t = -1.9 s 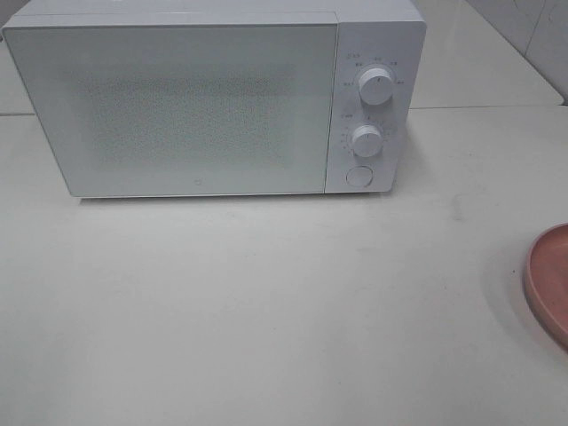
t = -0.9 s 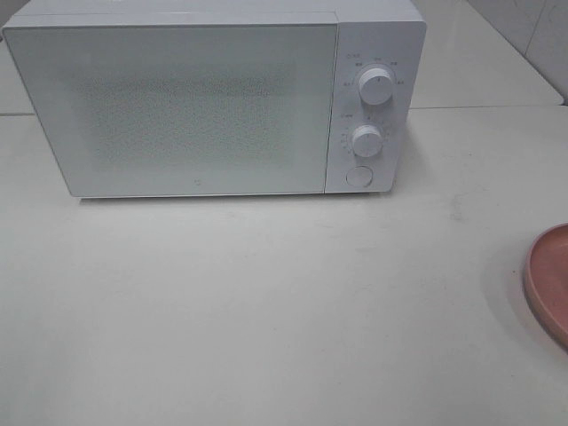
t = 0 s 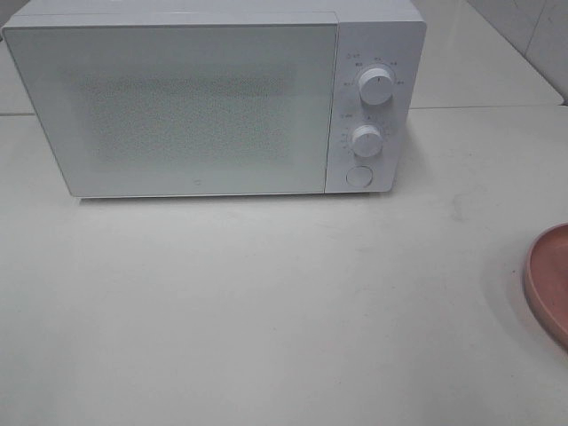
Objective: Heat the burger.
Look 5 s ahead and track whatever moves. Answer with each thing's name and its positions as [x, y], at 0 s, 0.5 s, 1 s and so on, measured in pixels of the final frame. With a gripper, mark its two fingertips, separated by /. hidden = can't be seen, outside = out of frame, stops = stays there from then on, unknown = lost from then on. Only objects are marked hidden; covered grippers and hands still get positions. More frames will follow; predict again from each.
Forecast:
black robot gripper: outside outside outside [515, 80]/[524, 78] [480, 86]/[489, 84] [435, 108]/[443, 107] [405, 145]/[412, 144] [393, 166]/[400, 165] [403, 170]/[409, 168] [423, 175]/[425, 169] [418, 192]/[419, 186]

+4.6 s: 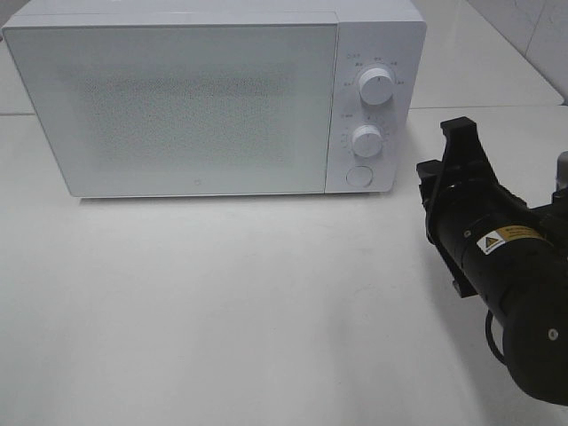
white microwave door: [182, 110] [182, 110] [182, 110] [182, 110] [182, 110] [182, 110] [182, 110] [177, 118] [151, 159] [125, 186] [120, 190]
black robot gripper: [427, 176]/[429, 170] [415, 197]/[417, 190] [404, 217]/[405, 211] [370, 203]/[371, 197] [360, 185]/[361, 179] [359, 182]/[360, 177] [358, 180]/[359, 175] [357, 178]/[358, 174] [356, 178]/[358, 173] [357, 183]/[359, 179] [354, 200]/[357, 195]

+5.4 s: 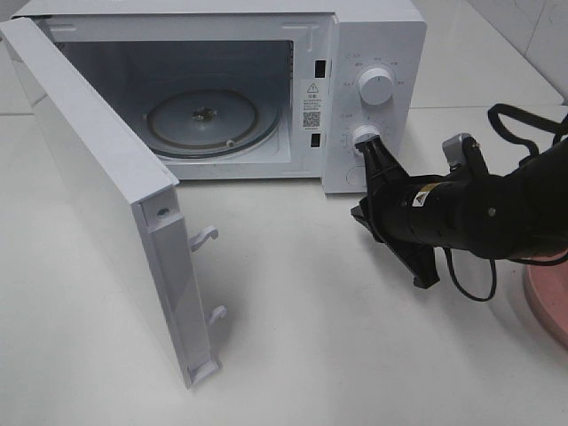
black robot gripper: [352, 213]/[355, 209] [365, 260]/[371, 256] [469, 335]/[477, 332] [538, 304]/[561, 298] [544, 300]/[566, 290] [533, 293]/[566, 283] [522, 296]/[566, 286] [512, 307]/[566, 295] [508, 316]/[566, 303] [509, 320]/[566, 307] [541, 316]/[564, 308]

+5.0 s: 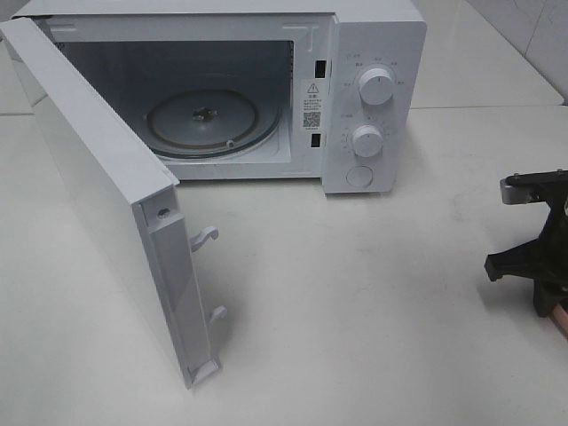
pink plate: [566, 289] hidden hidden hidden hidden hidden hidden [502, 249] [449, 254] [404, 246] [376, 228]
burger: hidden hidden hidden hidden hidden hidden hidden [485, 207] [418, 205] [371, 199] [340, 184]
black robot gripper: [541, 316]/[564, 308] [561, 323]/[566, 317] [565, 326]/[566, 319] [566, 327]/[566, 320] [566, 329]/[566, 321] [564, 305]/[566, 298] [557, 265]/[563, 259] [542, 232]/[551, 226] [490, 226]/[499, 218] [445, 216]/[455, 209] [420, 196]/[429, 187]

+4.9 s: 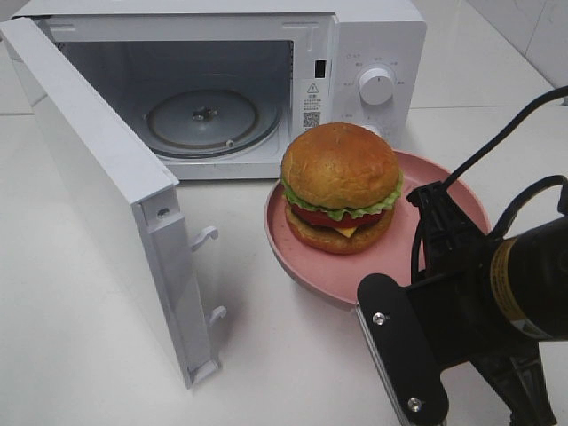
pink plate: [377, 231] [373, 215] [366, 210] [353, 211] [312, 193] [269, 177] [245, 163] [226, 152] [214, 142] [209, 128] [205, 117]
burger: [341, 187] [338, 173] [331, 172] [314, 177] [279, 160] [239, 144] [217, 133] [198, 127] [184, 115] [182, 101] [180, 91]
black robot gripper: [420, 201]/[429, 192] [420, 177]/[429, 168] [417, 166]/[426, 157] [404, 165]/[413, 156] [362, 148]/[371, 139] [317, 132]/[326, 123] [287, 119]/[296, 111] [261, 110]/[270, 102] [240, 100]/[249, 92] [229, 91]/[238, 84] [221, 84]/[230, 78]

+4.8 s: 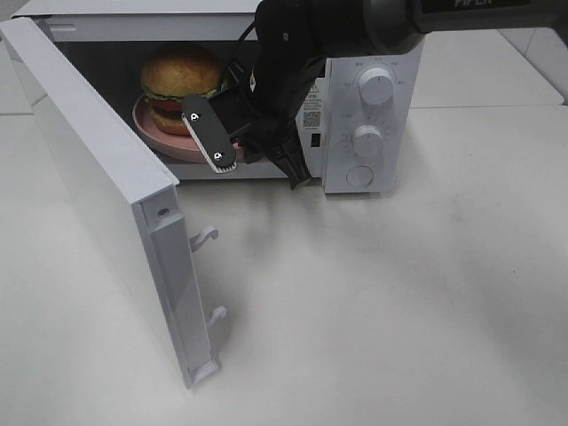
black robot gripper: [224, 85]/[233, 79] [218, 83]/[227, 77] [212, 82]/[221, 75] [209, 94]/[225, 80] [240, 147]/[242, 82] [285, 180]/[280, 87] [325, 198]/[334, 102] [381, 210]/[409, 138] [433, 215]/[470, 173] outside outside

